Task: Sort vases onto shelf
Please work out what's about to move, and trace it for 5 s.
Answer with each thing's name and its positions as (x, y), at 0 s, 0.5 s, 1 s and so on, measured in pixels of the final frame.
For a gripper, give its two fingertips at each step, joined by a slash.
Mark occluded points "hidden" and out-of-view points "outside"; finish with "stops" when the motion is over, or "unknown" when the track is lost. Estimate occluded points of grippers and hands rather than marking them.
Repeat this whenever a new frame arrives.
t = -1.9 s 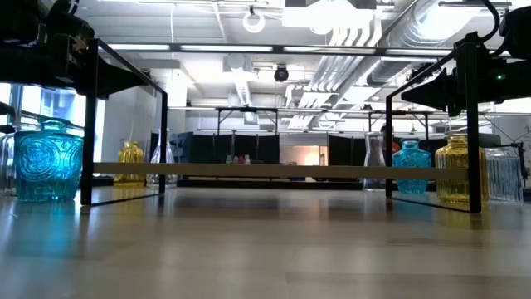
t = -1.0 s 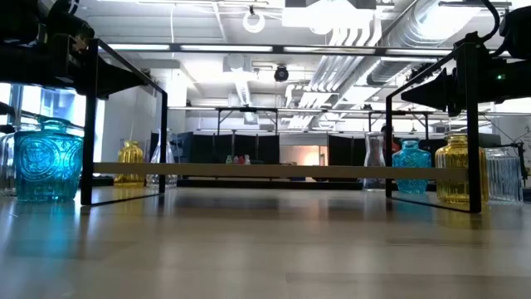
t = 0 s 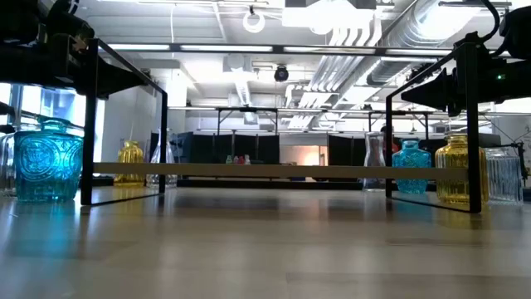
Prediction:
blue floral-embossed glass vase: (412, 167) (412, 167) (412, 167) (412, 167) (412, 166) (414, 162) (416, 157) (407, 109) (365, 66) (337, 87) (343, 121)
robot's right gripper: (401, 98)/(401, 98) (403, 77)/(403, 77) (402, 106)/(409, 108) (397, 128)/(421, 131) (397, 140)/(421, 141) (398, 148)/(419, 147) (403, 145)/(417, 144) (409, 93)/(424, 93) (351, 27)/(366, 32) (324, 66)/(343, 66) (332, 97)/(352, 96)

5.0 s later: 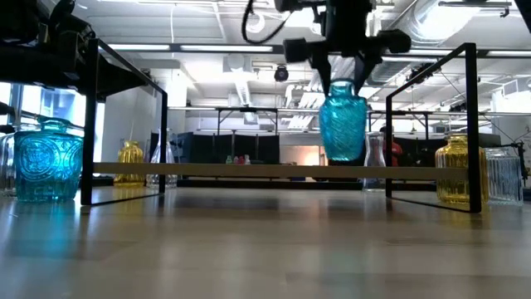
blue floral-embossed glass vase: (343, 121) (350, 127) (356, 130) (359, 130) (361, 130) stops
robot's right gripper: (332, 97)/(352, 96) (337, 104)/(357, 101) (341, 109)/(360, 105) (345, 109)/(369, 105) (347, 109)/(372, 104) (347, 105)/(372, 100) (345, 82)/(367, 79) (363, 82)/(365, 82) (380, 109)/(380, 109) stops

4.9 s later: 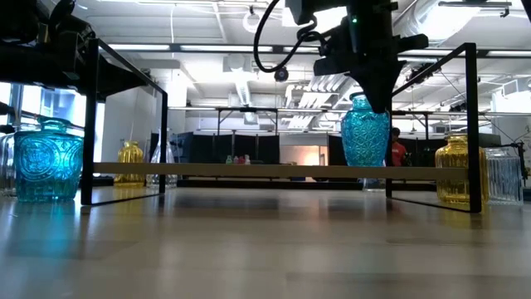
yellow diamond-pattern glass vase: hidden hidden hidden hidden hidden hidden hidden hidden hidden (40, 17) (169, 18)
robot's left gripper: (147, 80)/(147, 80) (147, 80)/(147, 80) (147, 79)/(147, 79) (139, 59)/(139, 59) (148, 75)/(148, 75) (105, 39)/(104, 39) outside outside outside outside outside
robot's right gripper: (380, 113)/(380, 113) (375, 106)/(375, 106) (338, 60)/(338, 60) (293, 27)/(293, 27) outside outside outside outside (351, 1)/(351, 1) (351, 2)/(351, 2) outside

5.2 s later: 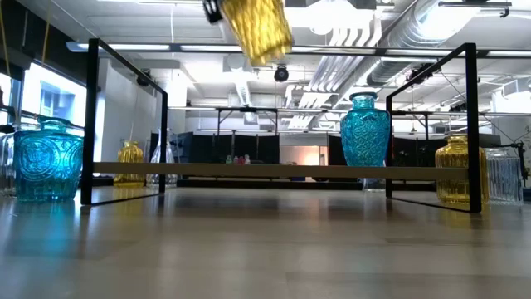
yellow diamond-pattern glass vase: (255, 18) (268, 81) (279, 130) (273, 130) (273, 130) (278, 132) (283, 133) (288, 135) (302, 137) (312, 138) (320, 138)
robot's left gripper: (245, 3)/outside (268, 94)/(268, 92) (273, 110)/(274, 106) (275, 68)/(276, 60) outside outside outside stops
robot's right gripper: outside outside outside outside (315, 11)/(317, 23) (261, 76)/(274, 87) (260, 98)/(272, 105) (278, 104)/(287, 108) (294, 111)/(303, 113) (300, 115)/(310, 116) (309, 111)/(318, 113)

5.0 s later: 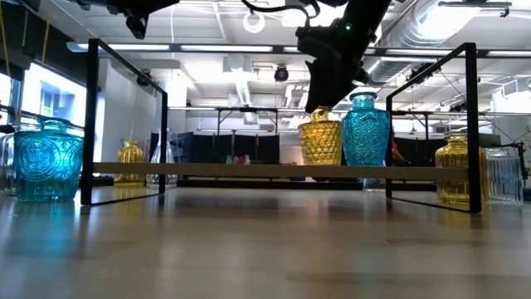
tall clear glass vase: (374, 162) (374, 162) (374, 162) (374, 162) (374, 162) (374, 162) (374, 162) (374, 160) (361, 142) (308, 80) (270, 99)
robot's left gripper: outside outside outside (183, 6)/(182, 6) (187, 14)/(187, 14) (187, 15)/(187, 15) (187, 15)/(187, 15) (186, 18)/(186, 18) (184, 18)/(184, 18) (185, 21)/(185, 21) (184, 24)/(184, 24)
robot's right gripper: (309, 111)/(318, 113) (304, 111)/(314, 114) (302, 110)/(315, 113) (310, 65)/(318, 66) (366, 68)/(369, 68) (368, 117)/(387, 119) (363, 138)/(384, 138) (363, 144)/(375, 144) (354, 122)/(364, 123) (300, 53)/(308, 59) (257, 72)/(263, 78)

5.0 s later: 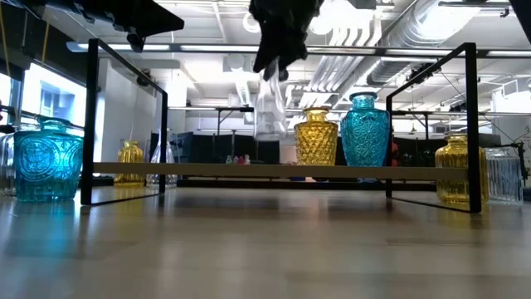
tall clear glass vase: (270, 99) (266, 124) (269, 125) (268, 124) (269, 124) (271, 122) (271, 121) (269, 123) stops
robot's left gripper: (184, 24)/(184, 24) (184, 23)/(184, 23) (184, 23)/(184, 23) (184, 23)/(184, 23) (184, 23)/(184, 23) (184, 23)/(184, 23) (184, 23)/(184, 23) (184, 23)/(184, 23) (184, 23)/(184, 23) (181, 43)/(181, 43) (187, 73)/(187, 73)
robot's right gripper: (257, 72)/(263, 78) (253, 98)/(260, 103) (258, 101)/(266, 106) (260, 97)/(270, 103) (267, 97)/(275, 103) (275, 93)/(281, 98) (269, 94)/(275, 98) (266, 93)/(274, 99) (264, 90)/(273, 96) (293, 30)/(297, 37) (328, 31)/(328, 32)

